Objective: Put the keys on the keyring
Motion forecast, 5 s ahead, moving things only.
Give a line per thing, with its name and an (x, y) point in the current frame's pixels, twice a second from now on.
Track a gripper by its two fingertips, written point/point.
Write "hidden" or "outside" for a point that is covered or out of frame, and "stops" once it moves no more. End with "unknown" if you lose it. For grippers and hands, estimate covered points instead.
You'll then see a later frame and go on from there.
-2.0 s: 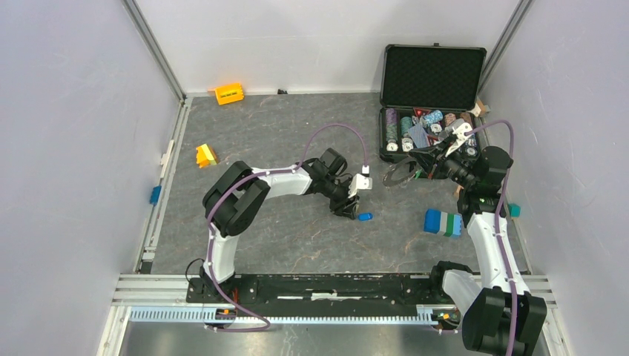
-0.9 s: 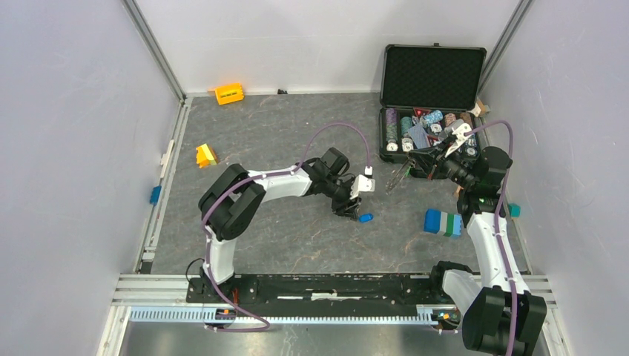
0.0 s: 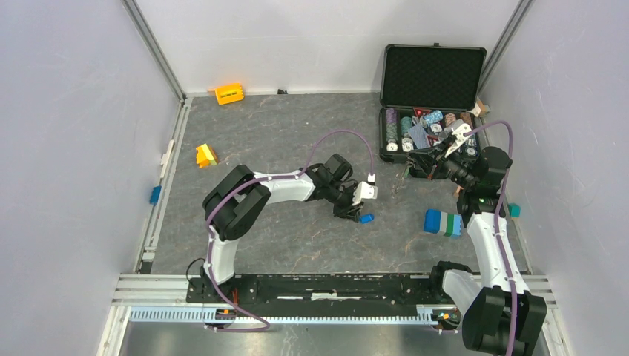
large metal keyring: (405, 176) (405, 177) (395, 193) (394, 196) (391, 195) (391, 195) (391, 195) (389, 191) (384, 181) (371, 179) (364, 187)
green-tagged key: (407, 170) (406, 172) (404, 176) (406, 178) (405, 179) (405, 179) (405, 179) (405, 178) hidden (371, 184) (362, 196)
robot's left gripper: (359, 216)/(359, 220) (360, 218)/(360, 218) (359, 215)/(359, 215) (354, 219)/(354, 219) (349, 218)/(349, 220) (344, 211)/(344, 220) (344, 210)/(345, 219) (343, 208)/(344, 217) (344, 194)/(345, 203) (341, 146)/(344, 158) (345, 166)/(346, 175)
robot's right gripper: (410, 151)/(410, 151) (410, 152)/(410, 152) (410, 152)/(410, 152) (408, 165)/(408, 165) (401, 201)/(406, 192) (397, 222)/(402, 209) (400, 214)/(402, 209) (402, 203)/(402, 203) (394, 172)/(394, 172) (376, 149)/(376, 149) (356, 172)/(356, 172)

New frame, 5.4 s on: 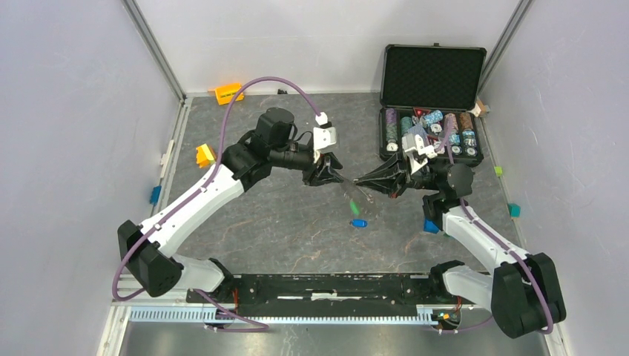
large metal keyring: (358, 195) (351, 201) (355, 199) (356, 198) (356, 197) (353, 200) (349, 203) (346, 205) stops
green-tagged key: (354, 208) (332, 208) (344, 188) (345, 180) (344, 174) (340, 182) (336, 190) (335, 205) (327, 208) (325, 209) (328, 217)
robot's left gripper: (343, 168)/(344, 179) (348, 176)/(348, 185) (353, 187)/(353, 188) (351, 188)/(351, 188) (350, 185)/(350, 185) (348, 185)/(348, 185) (345, 187)/(345, 187) (345, 190)/(345, 190) (344, 189)/(344, 190) (335, 181)/(335, 194) (340, 184)/(340, 188)
robot's right gripper: (354, 180)/(354, 180) (353, 184)/(353, 184) (352, 185)/(352, 185) (352, 184)/(352, 184) (352, 181)/(352, 181) (354, 183)/(355, 174) (355, 183)/(356, 172) (349, 190)/(349, 183) (345, 187)/(345, 187) stops

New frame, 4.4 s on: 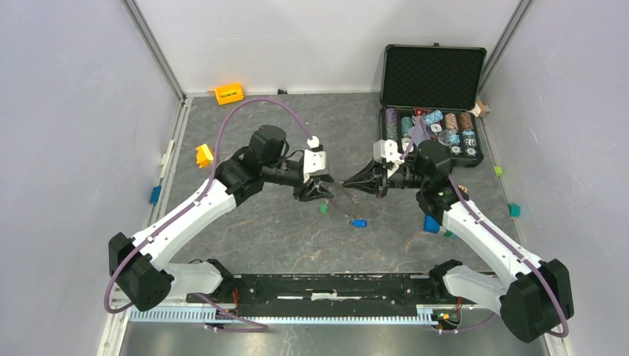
large metal keyring: (343, 204) (343, 206) (345, 209) (342, 207) (348, 189) (356, 180) (357, 184) (356, 191) (355, 198) stops
green-tagged key: (324, 208) (329, 216) (322, 220) (328, 221) hidden hidden hidden hidden (369, 199) (369, 206) (351, 208)
robot's left gripper: (334, 181)/(334, 195) (340, 183)/(340, 186) (339, 184)/(339, 188) (334, 176)/(334, 185) (333, 181)/(332, 195) (334, 176)/(333, 194) (335, 175)/(335, 193) (340, 177)/(340, 191) (352, 175)/(351, 187) stops
robot's right gripper: (342, 184)/(342, 184) (343, 188)/(343, 188) (344, 191)/(344, 191) (344, 188)/(344, 188) (349, 173)/(349, 173) (355, 163)/(355, 163) (366, 168)/(366, 168) (369, 170)/(369, 170) (357, 180)/(357, 180) stops

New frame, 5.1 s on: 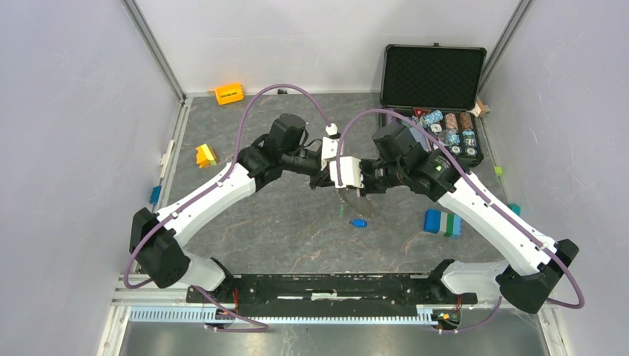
robot's left gripper: (350, 181)/(350, 183) (349, 181)/(349, 185) (345, 180)/(344, 190) (346, 191)/(345, 199) (344, 184)/(344, 192) (346, 176)/(346, 183) (346, 180)/(346, 188) stops

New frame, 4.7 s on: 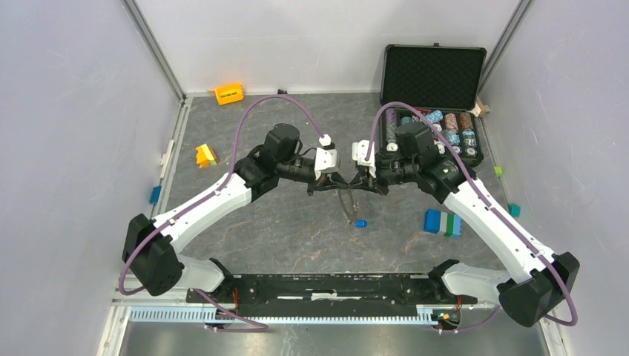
green-tagged key: (355, 208) (354, 208) (353, 209) (352, 209) (350, 209) (350, 210) (356, 210) (343, 205) (341, 210) (346, 210) (348, 214)
robot's left gripper: (349, 187)/(349, 187) (347, 190)/(347, 190) (346, 191)/(346, 191) (347, 190)/(347, 190) (347, 190)/(347, 190) (350, 190)/(350, 190) (352, 192)/(352, 192) (349, 198)/(349, 198) (346, 182)/(343, 201) (347, 187)/(345, 197) (348, 194)/(348, 197)

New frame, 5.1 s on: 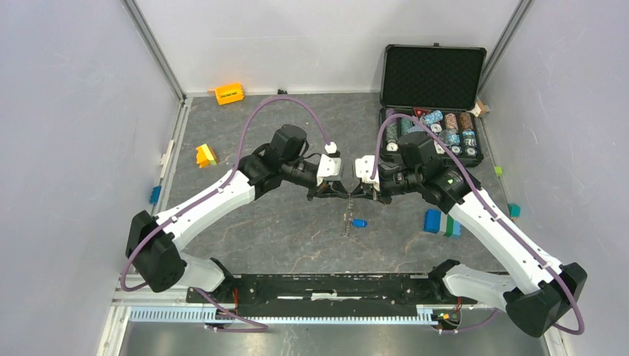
robot's right gripper: (350, 195)/(350, 195) (352, 195)/(351, 188) (352, 201)/(351, 190) (349, 200)/(348, 194) (348, 197)/(348, 197) (352, 190)/(352, 190) (355, 194)/(355, 194) (355, 195)/(355, 195) (355, 195)/(355, 195) (357, 204)/(356, 187) (353, 209)/(352, 197)

